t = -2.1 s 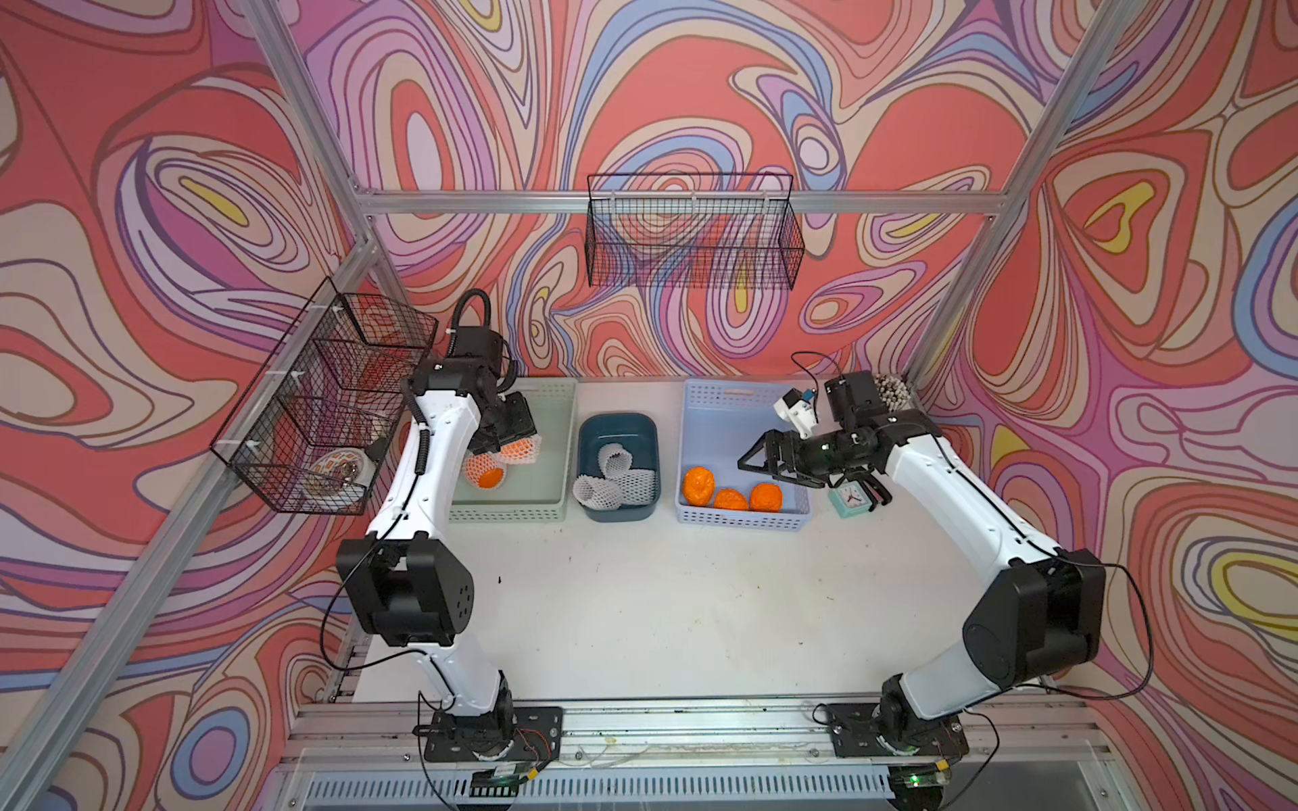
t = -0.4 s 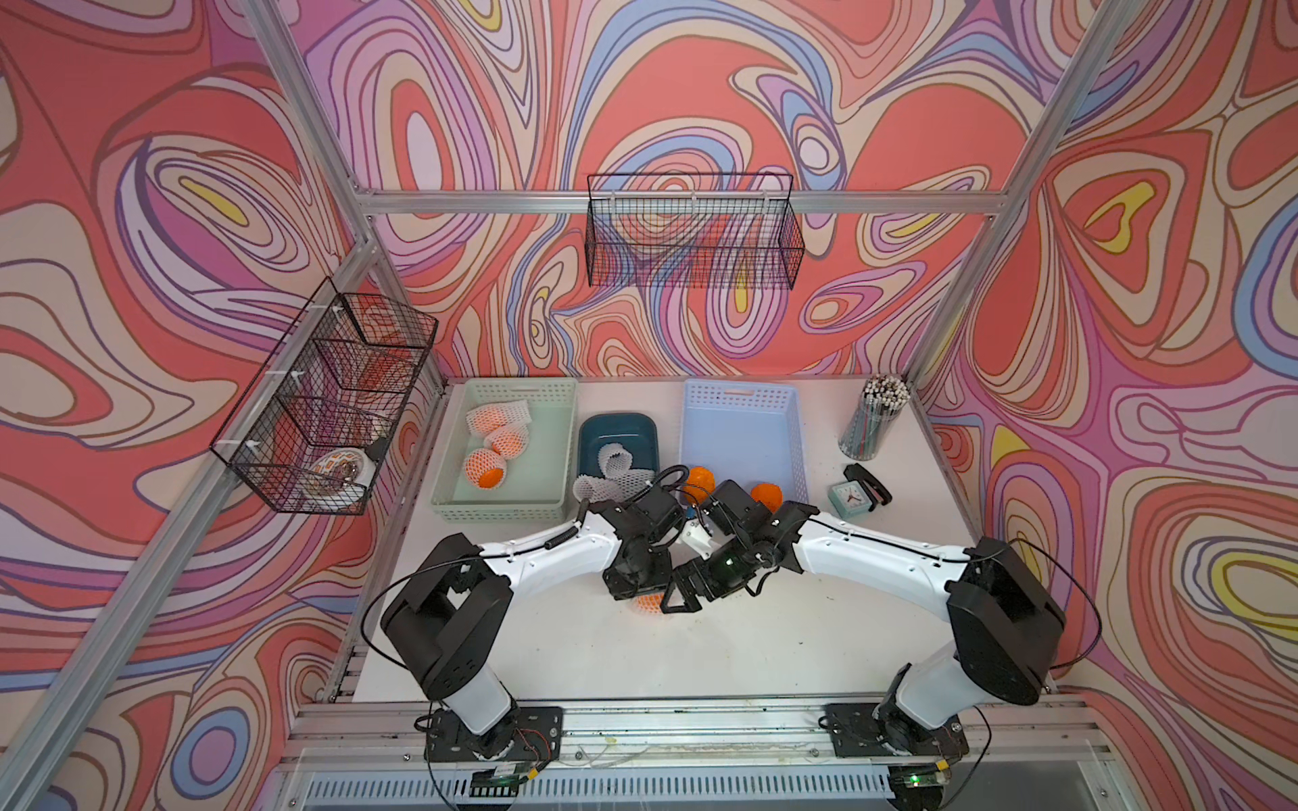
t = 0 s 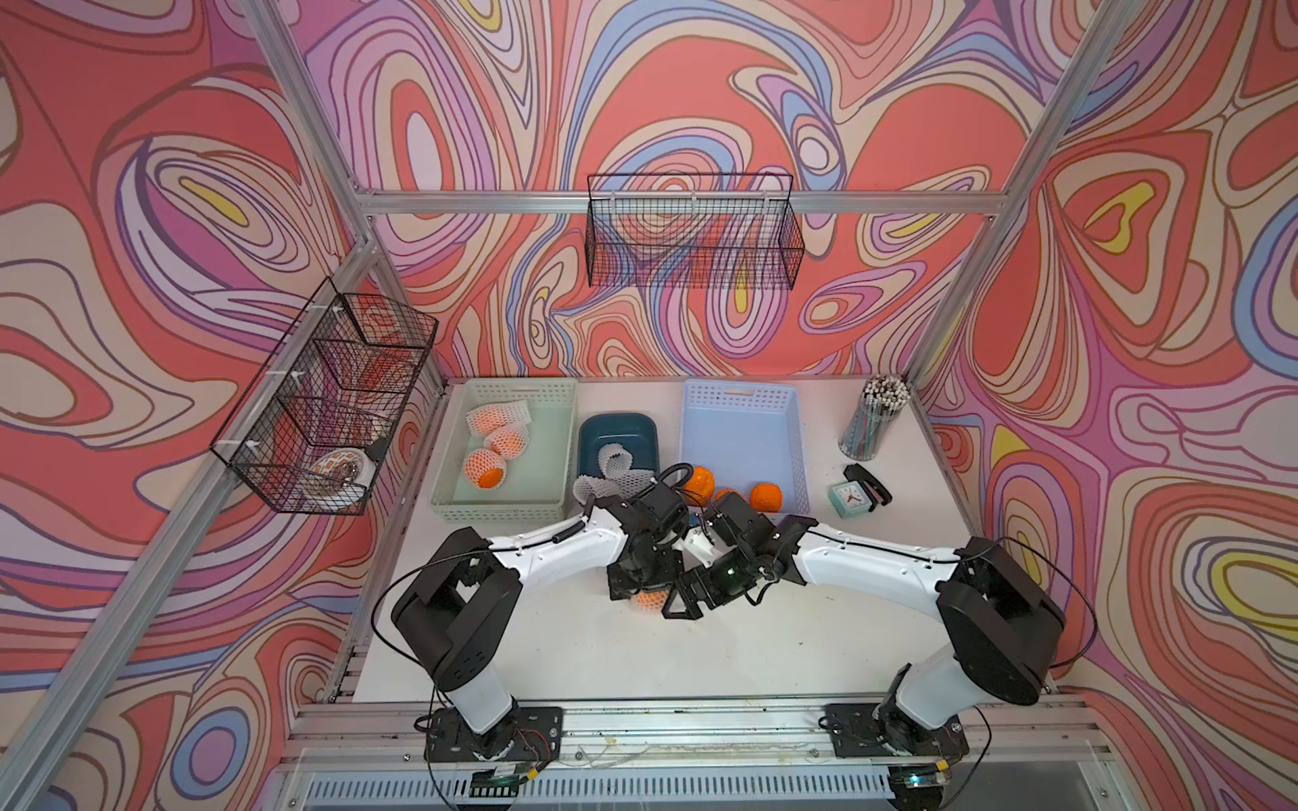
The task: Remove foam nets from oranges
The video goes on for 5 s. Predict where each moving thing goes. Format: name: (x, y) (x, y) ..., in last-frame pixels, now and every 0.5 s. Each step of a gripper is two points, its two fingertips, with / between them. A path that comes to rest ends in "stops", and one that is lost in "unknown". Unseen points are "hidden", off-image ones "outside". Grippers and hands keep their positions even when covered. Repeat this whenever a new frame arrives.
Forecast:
robot's left gripper: (635, 594)/(679, 586) (627, 586)/(673, 570) (613, 583)/(659, 564) (613, 572)/(658, 550) (601, 582)/(645, 560) (589, 591)/(632, 568) (583, 598)/(625, 575) (580, 602)/(620, 582) (580, 596)/(618, 583) (597, 583)/(632, 582) (605, 573)/(636, 579)
robot's right gripper: (665, 614)/(697, 599) (651, 600)/(681, 585) (645, 597)/(669, 580) (663, 622)/(689, 604) (665, 618)/(690, 600) (660, 616)/(680, 604) (654, 597)/(662, 592) (646, 577)/(647, 577) (638, 572)/(639, 572) stops

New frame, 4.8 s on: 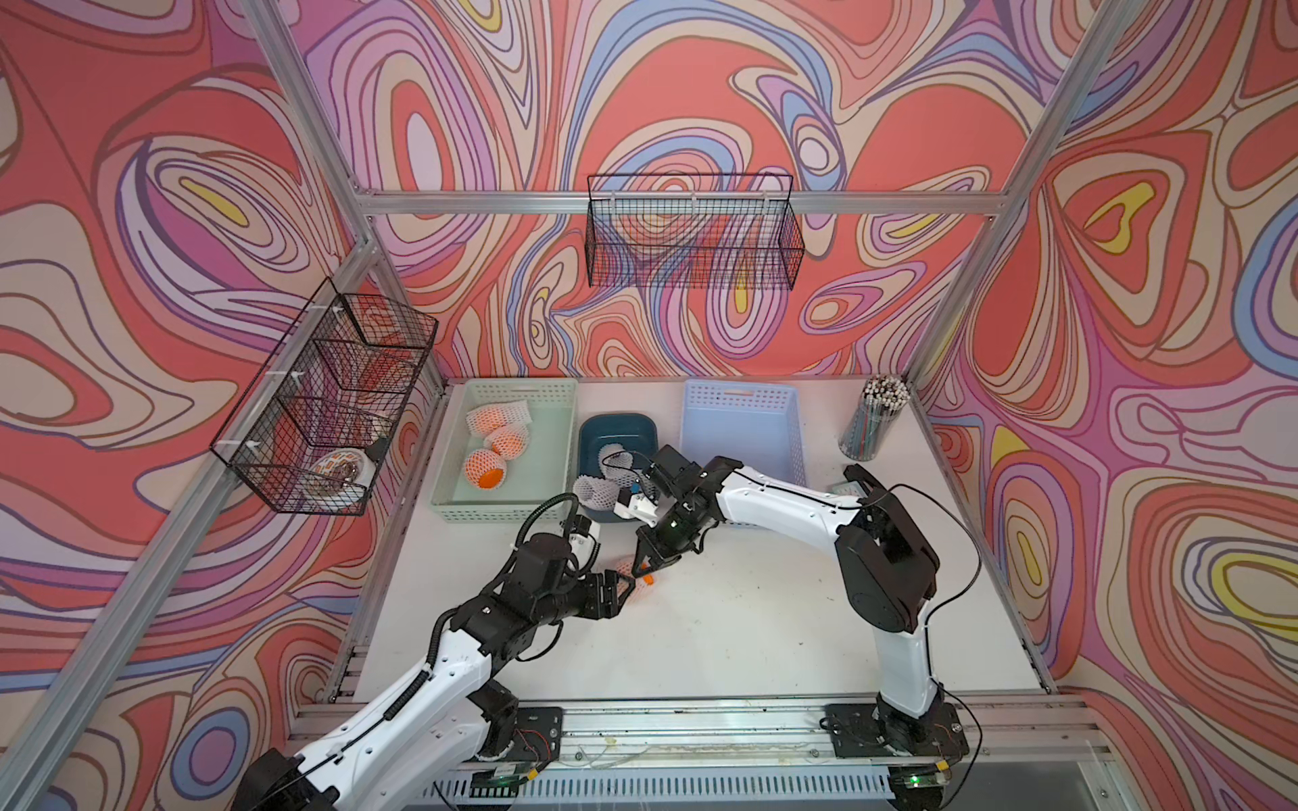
robot's left gripper: (603, 580)/(634, 583) (611, 575)/(638, 582) (613, 577)/(635, 582) (612, 578)/(629, 581) (610, 577)/(627, 578) (610, 577)/(627, 578) (610, 577)/(627, 578) (612, 577)/(628, 578) (611, 581)/(629, 582) (605, 565)/(635, 569) (584, 564)/(616, 561)
robot's right gripper: (635, 574)/(635, 574) (629, 572)/(630, 571) (625, 573)/(627, 572) (617, 560)/(625, 559) (638, 559)/(660, 557) (631, 572)/(652, 563) (631, 582)/(651, 569) (633, 584)/(650, 571) (637, 569)/(638, 568) stops

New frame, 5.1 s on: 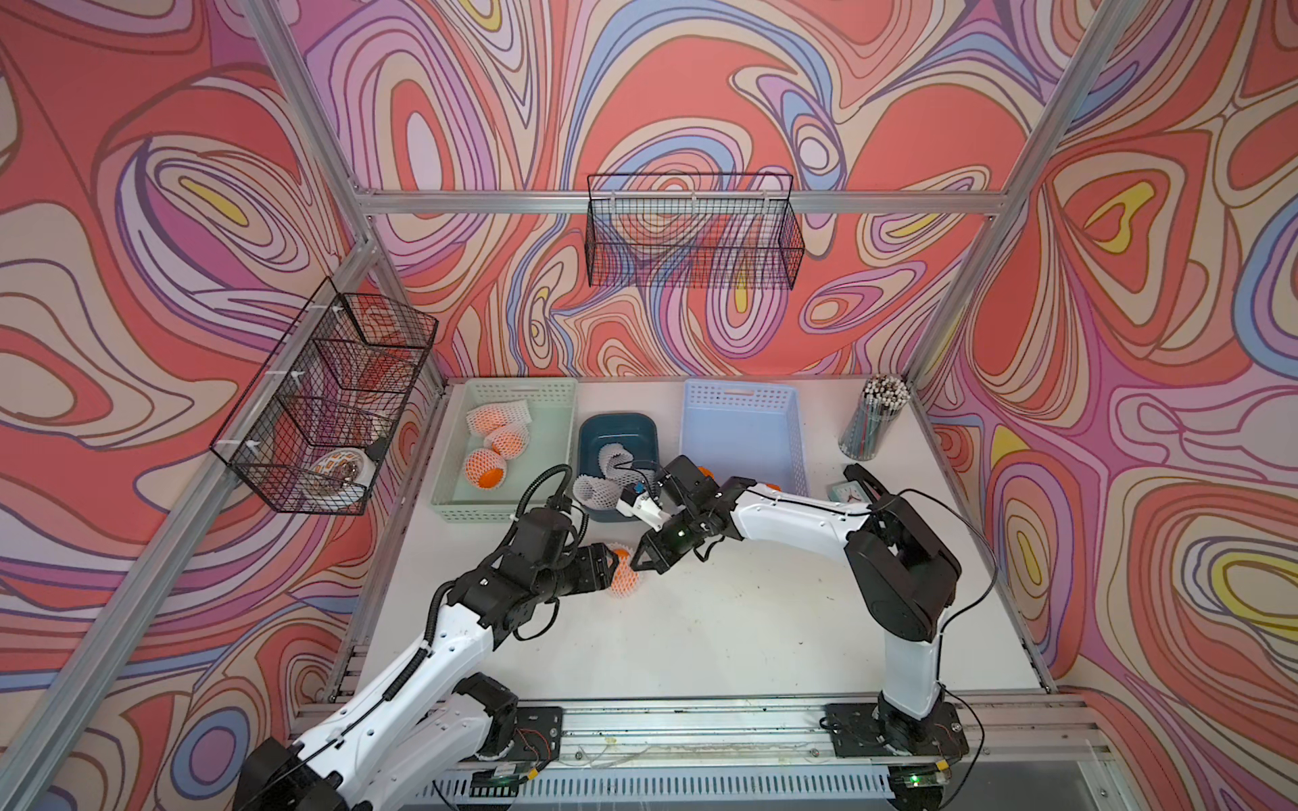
robot's left gripper: (585, 565)/(617, 559) (592, 567)/(621, 557) (598, 567)/(620, 559) (599, 567)/(621, 559) (612, 562)/(617, 559) (620, 556)/(623, 555) (624, 560)/(626, 559) (627, 568)/(629, 567) (631, 571)/(633, 570) (634, 566)/(636, 565) (643, 559)/(644, 558)

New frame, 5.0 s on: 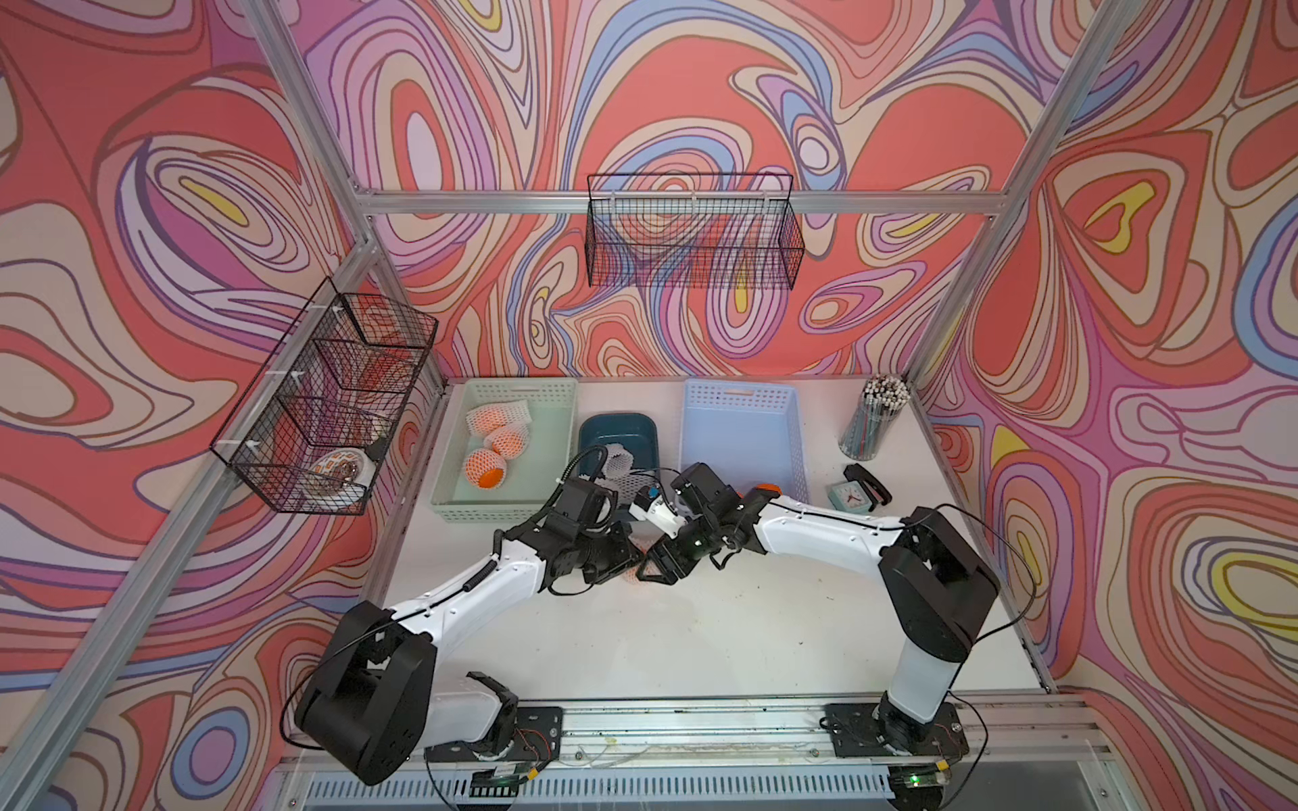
white foam net: (635, 558) (641, 560) (641, 560) (643, 546) (640, 530) (634, 512) (628, 494) (623, 483) (635, 485) stops
robot's left gripper: (643, 559)/(644, 558) (652, 549)/(654, 548) (637, 554)/(655, 537) (611, 548)/(633, 528) (606, 550)/(628, 530) (577, 540)/(606, 519) (545, 528)/(582, 507) (552, 526)/(590, 507) (556, 529)/(593, 509) (552, 519)/(591, 501) (526, 495)/(578, 481)
robot's right gripper: (638, 577)/(655, 559) (647, 566)/(655, 557) (650, 561)/(652, 559) (649, 549)/(650, 548) (649, 537)/(650, 536) (629, 487)/(630, 486) (625, 480)/(627, 479) (626, 485)/(645, 481) (629, 471)/(660, 466) (625, 456)/(660, 449) (642, 467)/(678, 456)

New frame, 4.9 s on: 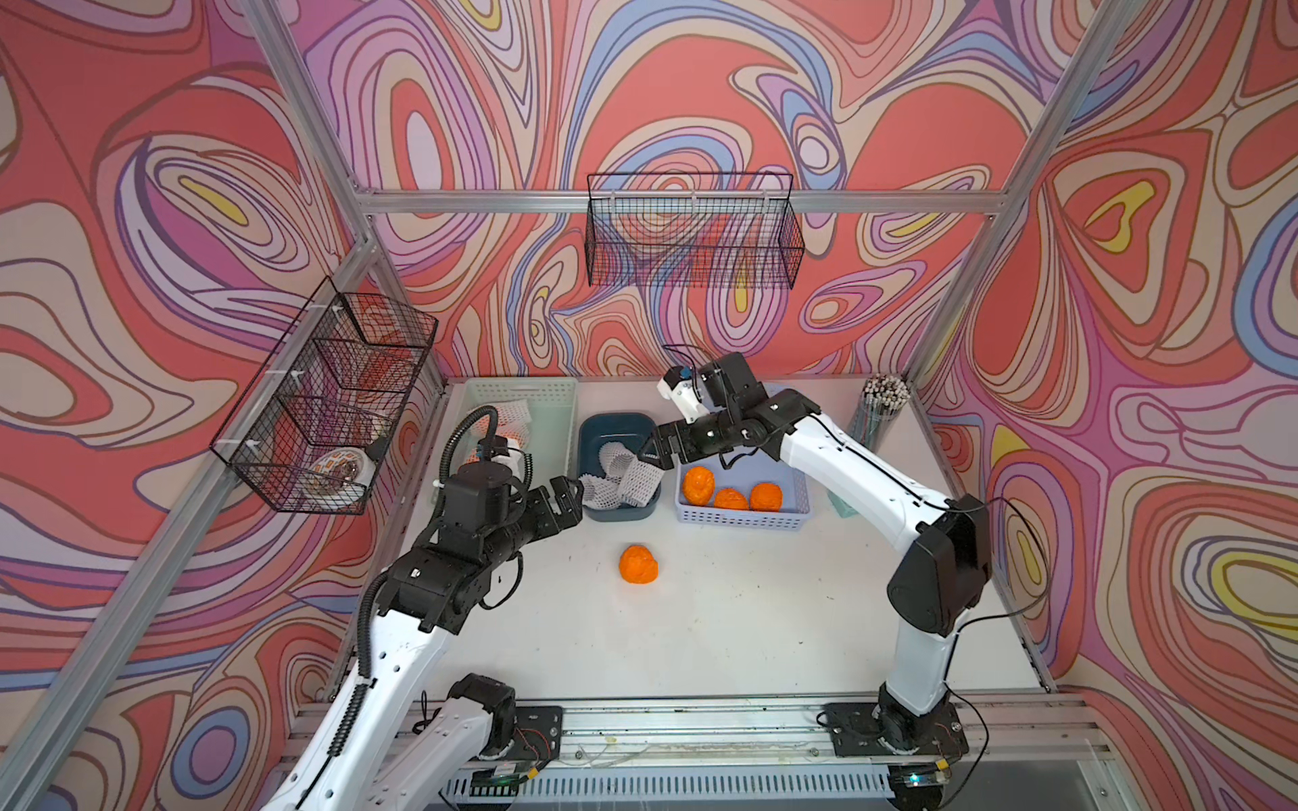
orange: (639, 566) (639, 566) (639, 566) (639, 566) (639, 566) (639, 566) (641, 562) (660, 542) (703, 486) (728, 444) (712, 439)
robot's left gripper: (533, 502)/(581, 486) (507, 481)/(566, 481) (513, 519)/(569, 536) (514, 571)/(566, 588) (512, 583)/(564, 597) (511, 582)/(564, 595) (514, 579)/(566, 590) (527, 555)/(578, 566) (535, 543)/(585, 551) (520, 551)/(572, 552) (499, 561)/(553, 542)
robot's right gripper: (639, 456)/(676, 445) (651, 532)/(685, 521) (637, 569)/(674, 560) (625, 572)/(663, 566) (616, 570)/(654, 563) (621, 570)/(650, 566) (625, 569)/(651, 565) (642, 552)/(667, 547) (712, 477)/(737, 480) (716, 441)/(738, 447) (697, 433)/(715, 442)

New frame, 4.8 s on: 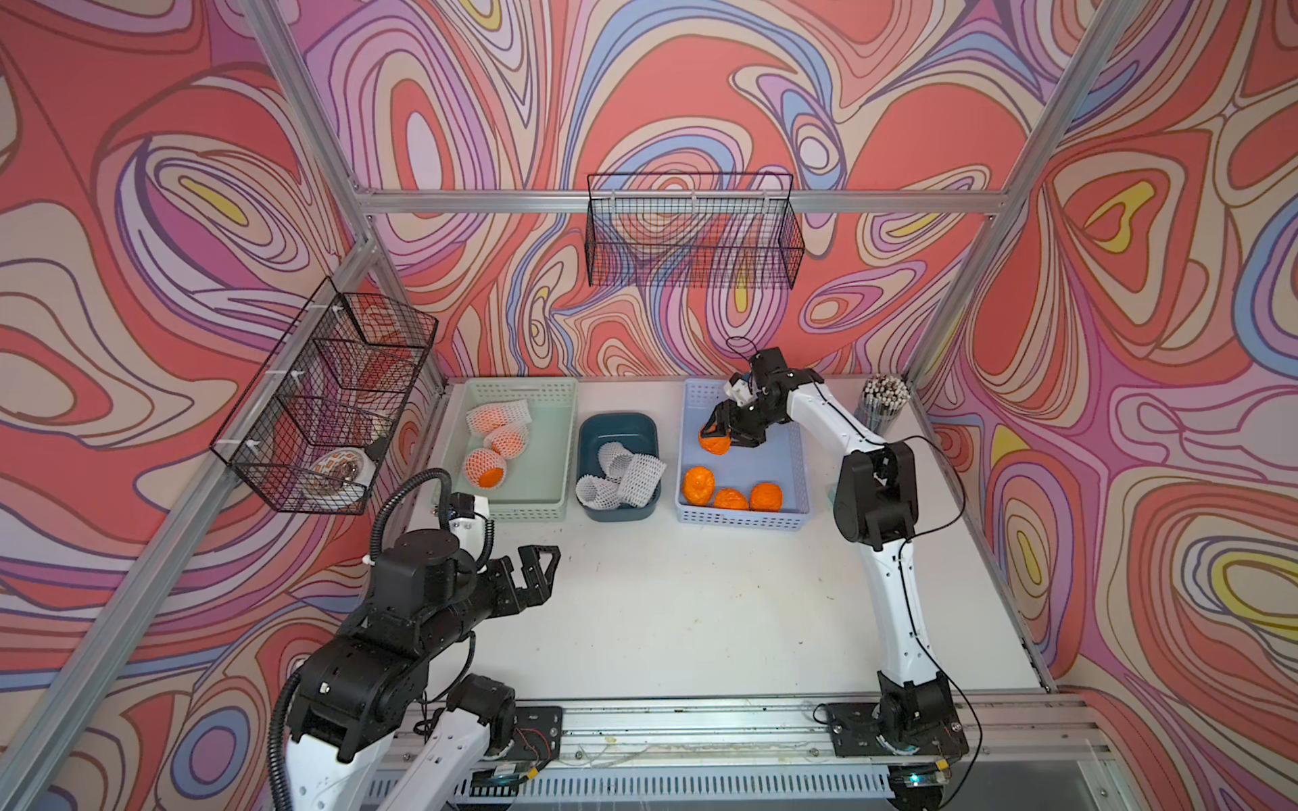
robot's left gripper: (505, 562)/(558, 550) (488, 554)/(544, 529) (485, 520)/(539, 498) (483, 492)/(534, 478) (480, 485)/(525, 475) (475, 481)/(518, 473) (471, 476)/(514, 469) (467, 476)/(510, 469) (468, 468)/(510, 460) (472, 471)/(507, 463) (469, 454)/(504, 444)
robot's right gripper: (703, 435)/(723, 443) (687, 428)/(708, 442) (687, 434)/(711, 451) (691, 411)/(715, 427) (700, 408)/(721, 423) (702, 426)/(722, 442) stops

